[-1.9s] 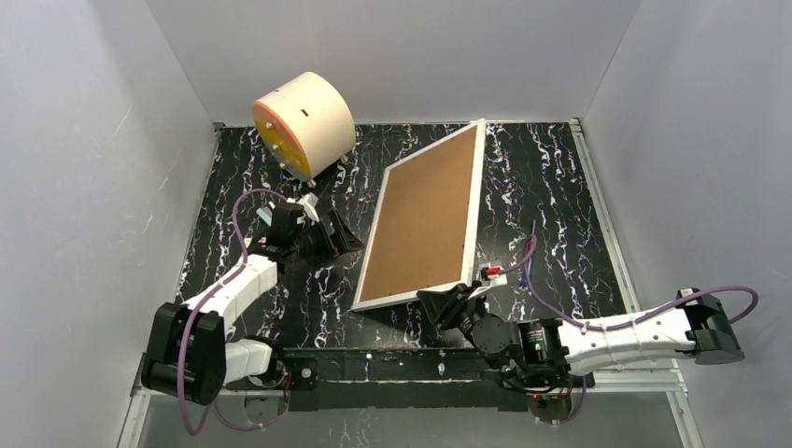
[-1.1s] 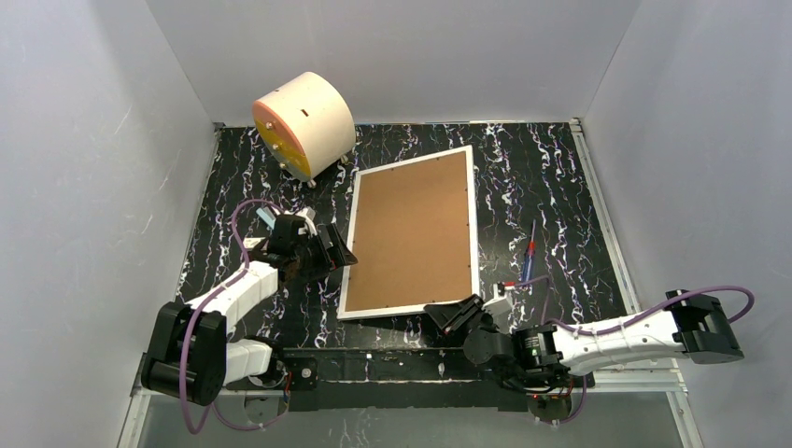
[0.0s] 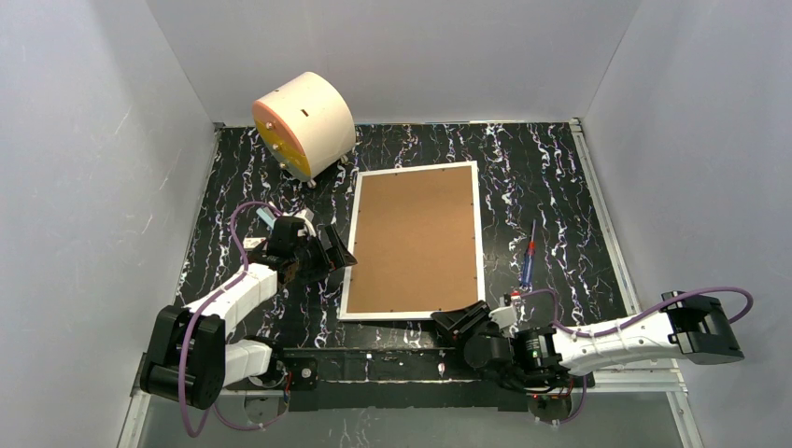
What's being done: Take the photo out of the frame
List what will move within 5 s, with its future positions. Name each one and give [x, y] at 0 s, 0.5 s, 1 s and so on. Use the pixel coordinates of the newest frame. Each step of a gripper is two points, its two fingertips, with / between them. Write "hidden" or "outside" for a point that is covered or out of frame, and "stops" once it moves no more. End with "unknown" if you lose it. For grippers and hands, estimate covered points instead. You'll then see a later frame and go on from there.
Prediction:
white picture frame with brown backing: [413, 241] [413, 242] [413, 245] [412, 248] [412, 248] [412, 248] [412, 248] [412, 249] [414, 254] [414, 258] [410, 259]
robot's left gripper: [328, 274]/[355, 260] [327, 274]/[355, 261] [327, 274]/[355, 260] [327, 275]/[354, 261] [326, 277]/[354, 263] [330, 279]/[357, 266] [337, 283]/[363, 272] [345, 290]/[369, 282] [347, 300]/[369, 292] [347, 303]/[370, 295] [344, 307]/[369, 300]
robot's right gripper: [434, 314]/[438, 322] [436, 316]/[441, 324] [435, 316]/[442, 328] [421, 290]/[441, 302] [448, 266]/[482, 269] [465, 252]/[495, 262] [459, 259]/[483, 272] [458, 267]/[480, 279] [461, 273]/[482, 284] stops

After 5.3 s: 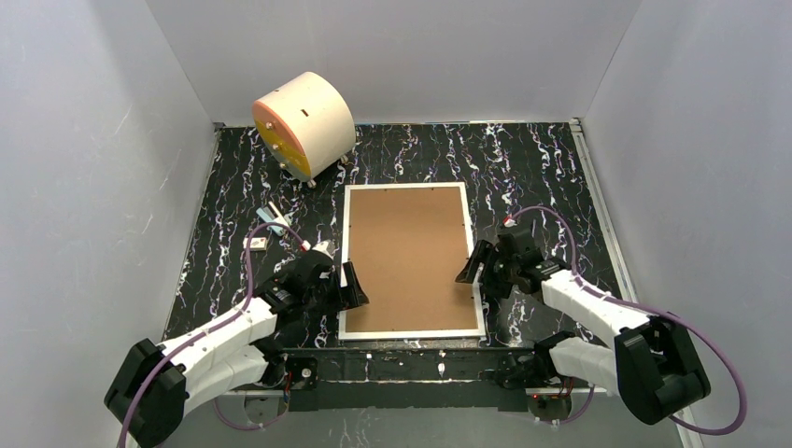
blue and red screwdriver: hidden hidden [530, 255] [530, 255] [530, 255] [530, 255] [512, 250] [491, 244] [470, 240] [445, 255] [432, 264]
robot's left gripper: [342, 307]/[369, 300] [340, 309]/[370, 302] [329, 278]/[365, 274] [318, 263]/[356, 267] [314, 264]/[351, 269] [311, 263]/[349, 267] [311, 262]/[349, 267] [310, 262]/[348, 266] [330, 258]/[366, 262] [364, 233]/[392, 236] [395, 221]/[404, 229]
robot's right gripper: [456, 279]/[477, 288] [457, 275]/[485, 286] [502, 252]/[531, 269] [509, 262]/[534, 276] [512, 262]/[532, 273] [516, 263]/[532, 272] [515, 261]/[524, 265] [504, 255]/[511, 258] [463, 249]/[468, 250] [442, 273]/[443, 272] [435, 283]/[435, 282]

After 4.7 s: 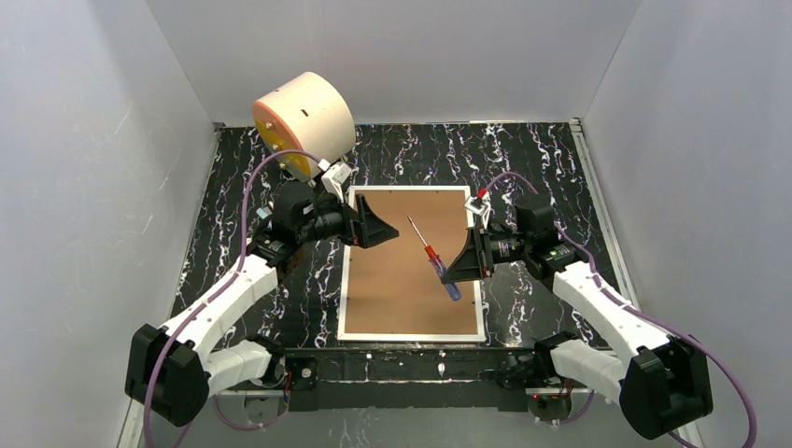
blue and red screwdriver: [436, 261] [429, 267] [424, 271] [424, 272] [423, 271] [421, 263] [414, 252] [413, 245] stops
robot's left gripper: [379, 226]/[399, 232] [400, 218]/[404, 229] [404, 232]/[403, 237] [403, 234]/[402, 242] [403, 235]/[403, 236] [402, 233]/[402, 234] [386, 227]/[386, 226] stops
robot's right gripper: [440, 278]/[441, 277] [432, 285]/[431, 285] [431, 283]/[429, 283] [430, 281]/[428, 281] [428, 280]/[427, 280] [426, 268]/[426, 267] [432, 260]/[436, 254] [427, 252]/[429, 246] [422, 243]/[423, 236] [419, 244]/[419, 239] [418, 244]/[419, 241]

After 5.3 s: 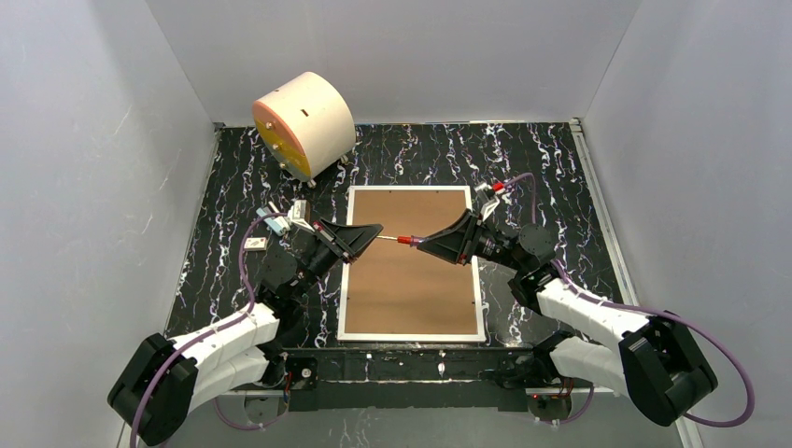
blue and red screwdriver: [412, 241] [412, 241] [413, 246] [412, 252] [412, 258] [413, 265] stops
robot's left gripper: [382, 225]/[382, 224] [384, 236]/[387, 227] [366, 240]/[389, 233] [369, 234]/[396, 242] [391, 258]/[401, 285] [394, 282]/[394, 284] [393, 288]/[393, 290] [394, 286]/[394, 288] stops
robot's right gripper: [417, 243]/[418, 241] [417, 241]/[418, 240] [422, 238]/[425, 238] [421, 245]/[425, 246] [418, 257]/[420, 256] [419, 265]/[420, 264] stops

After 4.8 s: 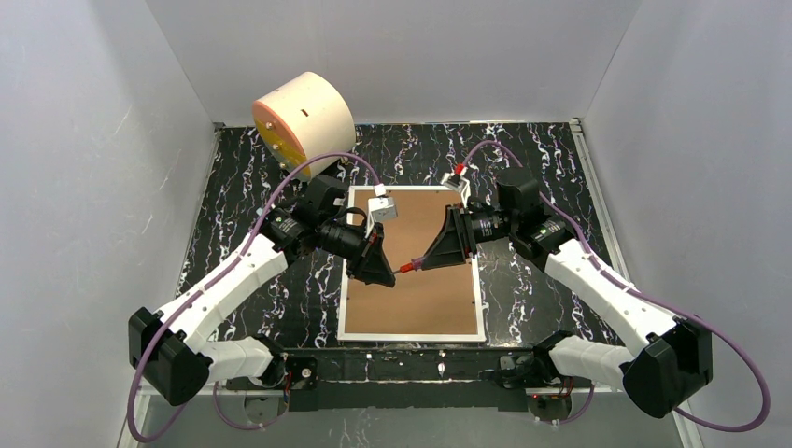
blue and red screwdriver: [415, 265] [415, 265] [417, 268] [420, 274] [412, 280] [402, 286] [394, 290] [390, 291] [385, 292] stops
robot's left gripper: [396, 282]/[396, 283] [396, 282]/[397, 283] [395, 263]/[402, 283] [327, 243]/[363, 245] [325, 278]/[359, 272] [330, 284]/[357, 278] [336, 284]/[352, 281] [342, 281]/[347, 280] stops
robot's right gripper: [420, 265]/[420, 261] [420, 265]/[420, 262] [418, 265]/[419, 263] [425, 272]/[429, 272] [420, 283]/[425, 285] [404, 289]/[409, 291] [395, 289]/[401, 290] [392, 290]/[397, 291] [387, 290]/[393, 292] stops

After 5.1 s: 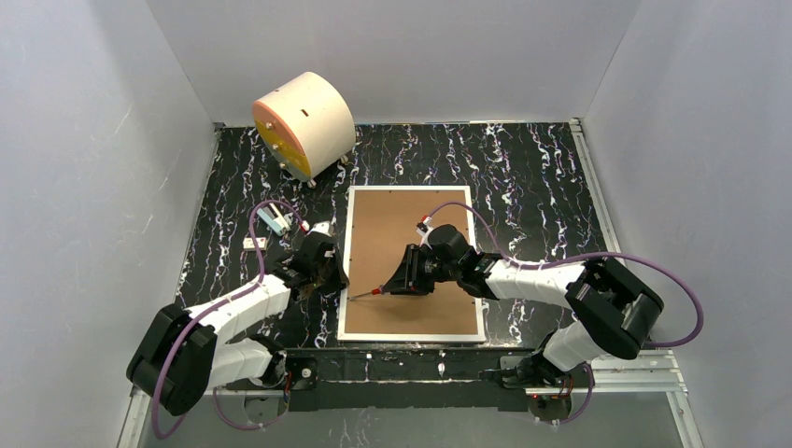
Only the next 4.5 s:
blue and red screwdriver: [382, 291] [378, 286] [372, 280] hidden hidden hidden [392, 283] [414, 265] stops
robot's left gripper: [342, 282]/[348, 281] [343, 282]/[348, 281] [343, 282]/[348, 281] [343, 282]/[348, 281] [342, 282]/[347, 280] [342, 283]/[347, 282] [347, 286]/[352, 285] [357, 289]/[363, 288] [350, 291]/[371, 287] [369, 268]/[388, 265]
robot's right gripper: [384, 288]/[390, 290] [380, 288]/[386, 289] [365, 271]/[372, 272] [353, 272]/[361, 271] [346, 276]/[354, 274] [354, 281]/[363, 280] [387, 278]/[396, 279] [418, 259]/[424, 260] [414, 258]/[420, 259] [412, 256]/[417, 257]

